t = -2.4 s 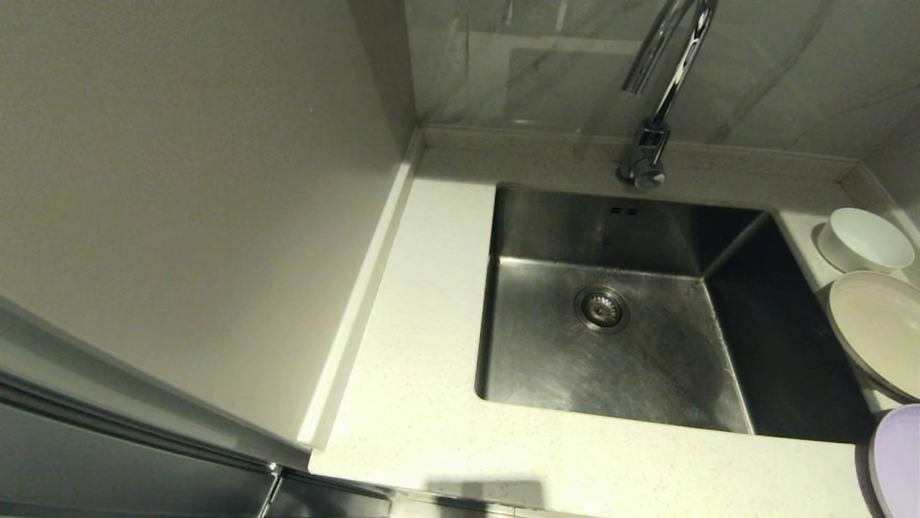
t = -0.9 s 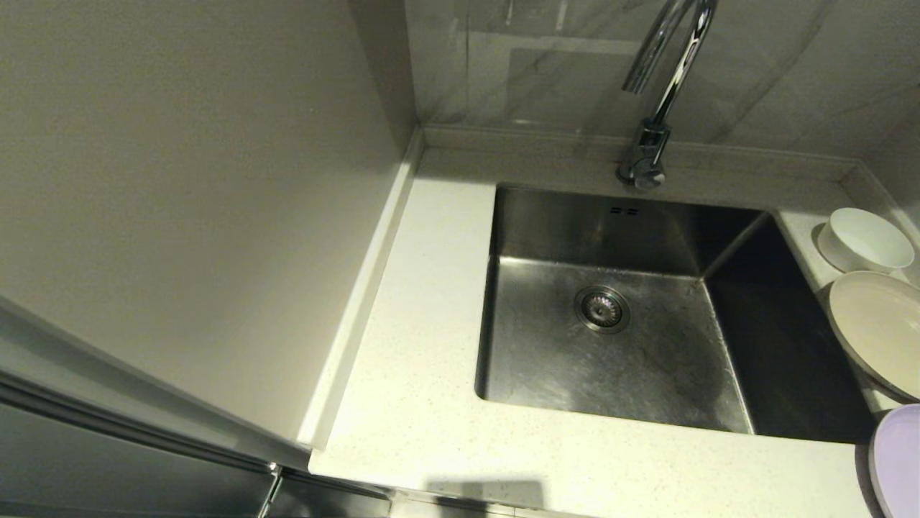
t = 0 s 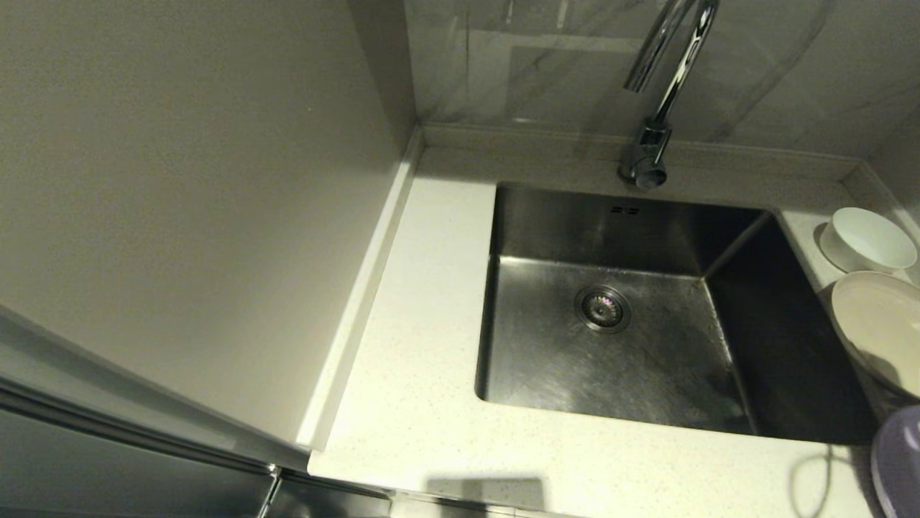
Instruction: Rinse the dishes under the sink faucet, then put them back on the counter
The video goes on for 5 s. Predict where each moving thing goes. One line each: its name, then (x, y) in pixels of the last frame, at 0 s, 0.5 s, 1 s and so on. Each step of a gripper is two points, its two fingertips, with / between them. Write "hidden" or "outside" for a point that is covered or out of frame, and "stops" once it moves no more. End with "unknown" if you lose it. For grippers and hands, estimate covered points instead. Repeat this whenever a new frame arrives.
robot's right gripper: outside outside (881, 376)/outside (825, 344)/(891, 322) (833, 338)/(903, 313) (848, 382)/outside (827, 344)/outside (872, 388)/outside (883, 413)/outside (868, 416)/outside (858, 417)/outside

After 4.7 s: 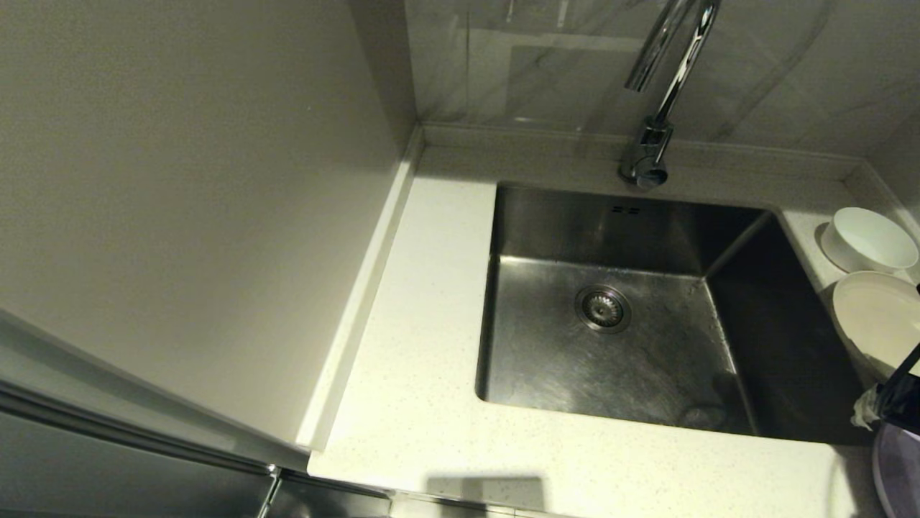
purple plate: (906, 466) (906, 466) (906, 466) (906, 466) (908, 468) (915, 474) (919, 482) hidden hidden (911, 325) (805, 254)
robot's right gripper: (866, 416)/outside (851, 416)/outside (846, 415)/outside (842, 411)/outside (881, 433)/(894, 439) (888, 436)/(891, 437) (912, 469)/(915, 470) (902, 453)/(905, 455) (916, 403)/(919, 403) (877, 332)/(879, 332) (756, 267)/(757, 267)

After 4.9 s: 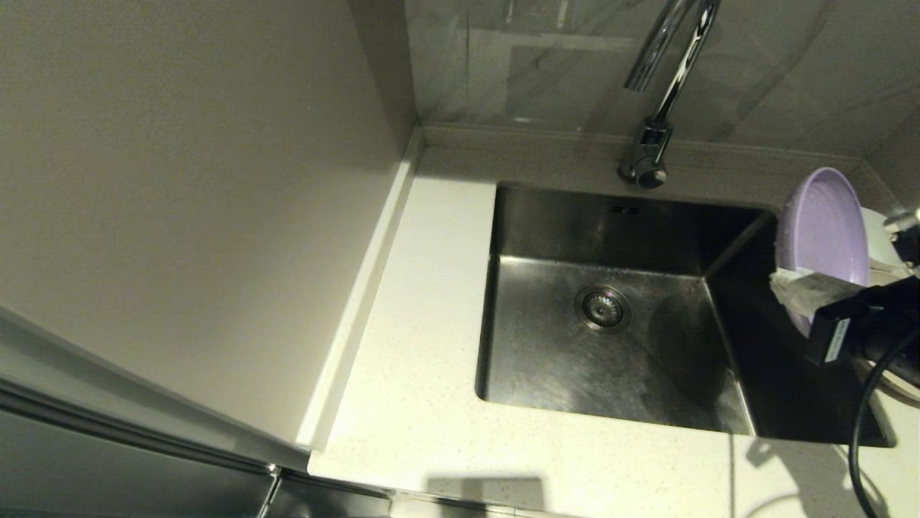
purple plate: (824, 253) (688, 262) (637, 268) (646, 293) (622, 298) (611, 314) stops
robot's right gripper: (776, 272)/(778, 272) (652, 296)/(653, 295) (605, 286)/(606, 285) (616, 314)/(617, 313) (602, 320)/(603, 318) (601, 331)/(620, 308) (664, 300)/(696, 268) (764, 276)/(790, 262) (826, 303)/(828, 302) (834, 326)/(883, 317) (817, 325)/(892, 313)

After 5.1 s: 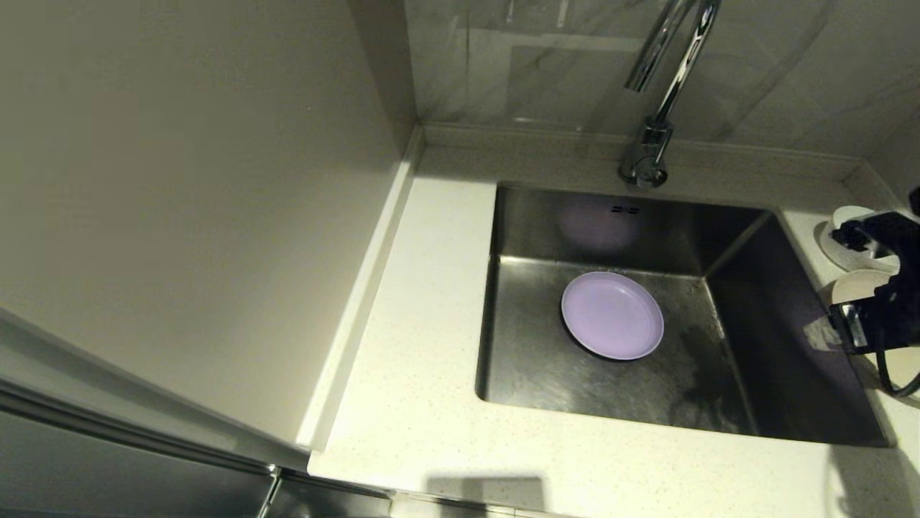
beige plate: (887, 334) (887, 334) (891, 335) (902, 326) (913, 317) hidden hidden (894, 278) (795, 281) (713, 301) (673, 314)
robot's right gripper: (812, 329)/(889, 317) (806, 315)/(884, 306) (829, 323)/(875, 319) (854, 321)/(864, 319) (881, 330)/(890, 329) outside outside (861, 300)/(871, 296) (756, 292)/(764, 288) (672, 308)/(678, 304) (622, 312)/(627, 309)

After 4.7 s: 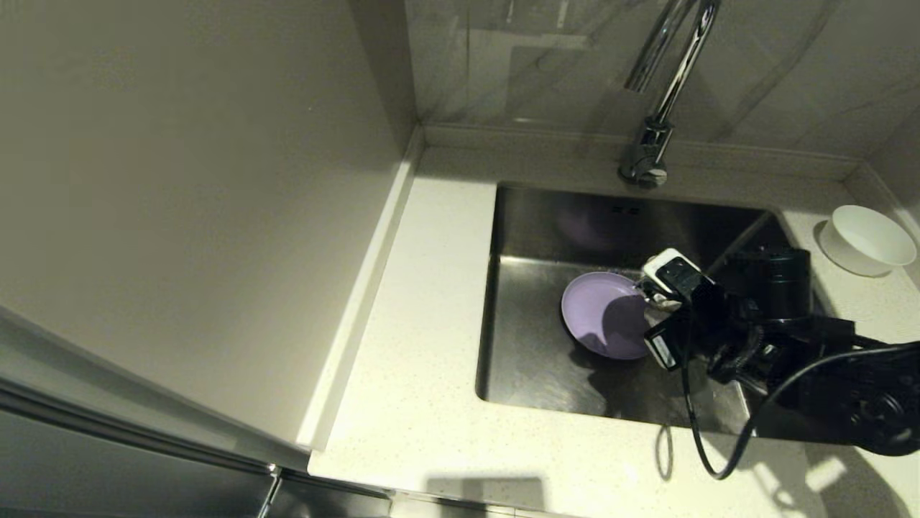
beige plate: (689, 308) (667, 317) (673, 324) (674, 326) (675, 328) (681, 332) stops
robot's right gripper: (651, 310)/(656, 306) (618, 314)/(623, 311) (626, 312)/(630, 309) (620, 317)/(624, 314) (617, 322)/(638, 308) (621, 308)/(658, 287) (672, 317)/(715, 287) (780, 333)/(781, 332) (841, 287)/(843, 286) (836, 223)/(884, 217) (817, 243)/(880, 236)

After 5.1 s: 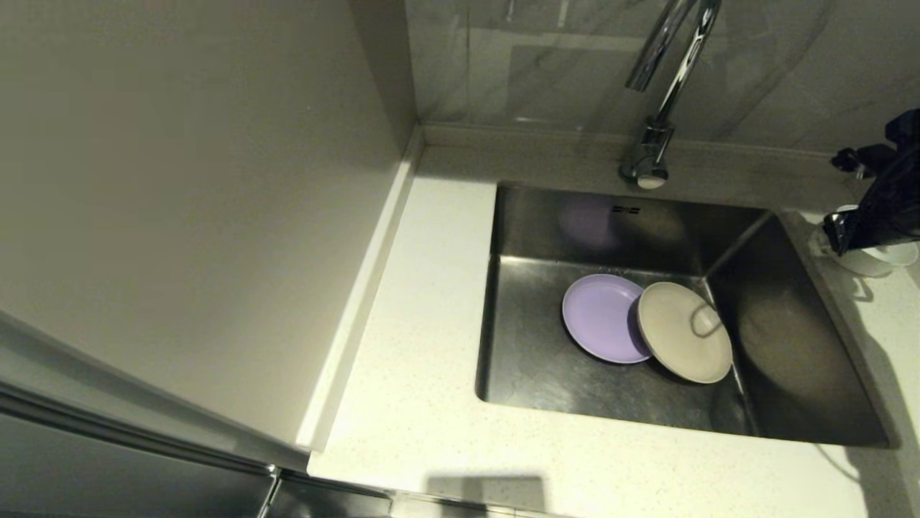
white bowl: (867, 242) (867, 242) (865, 238) (862, 222) (777, 256) (683, 294) (630, 296) (602, 287) (590, 294) (605, 299) (607, 304)
robot's right gripper: (813, 246)/(877, 239) (801, 248)/(860, 241) (826, 244)/(829, 244) (816, 223)/(818, 223) (746, 245)/(748, 244) (650, 309)/(651, 308) (594, 298)/(595, 297) (563, 293)/(565, 292) (549, 305)/(550, 304) (576, 307)/(577, 306) (575, 318)/(586, 310)

